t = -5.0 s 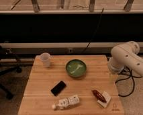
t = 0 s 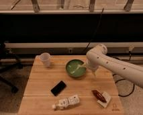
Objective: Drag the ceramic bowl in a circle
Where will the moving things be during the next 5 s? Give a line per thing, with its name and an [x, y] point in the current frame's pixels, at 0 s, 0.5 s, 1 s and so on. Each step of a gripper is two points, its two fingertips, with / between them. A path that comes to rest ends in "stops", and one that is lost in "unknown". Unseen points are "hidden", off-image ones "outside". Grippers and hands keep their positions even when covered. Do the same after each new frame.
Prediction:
robot's right gripper: [94, 78]/[82, 68] [93, 79]/[81, 70] [92, 79]/[80, 70] [91, 79]/[79, 70] [91, 79]/[79, 70] [90, 78]/[79, 70] [90, 78]/[79, 70] [90, 78]/[78, 69] [89, 78]/[78, 69] stops

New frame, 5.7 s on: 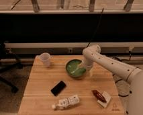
green ceramic bowl: [76, 68] [76, 69] [76, 70] [75, 71] [75, 71] [75, 72] [75, 73] [75, 74] stops
robot's right gripper: [88, 78]/[77, 70] [88, 79]/[77, 72] [86, 78]/[81, 75] [87, 77]/[87, 76] [89, 78]/[89, 77] [90, 79]/[89, 78] [89, 79]/[88, 79] [87, 79]/[86, 79] [84, 79]/[83, 79] [84, 79]/[83, 79] [82, 79]/[81, 79]

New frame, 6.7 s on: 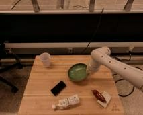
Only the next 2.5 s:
green ceramic bowl: [78, 72] [79, 73] [81, 73] [81, 74] [81, 74] [81, 75]
robot's right gripper: [88, 76]/[87, 76] [90, 77]/[90, 77] [91, 77]/[91, 77] [91, 77]/[90, 76] [91, 77]/[90, 76] [91, 80]/[90, 80]

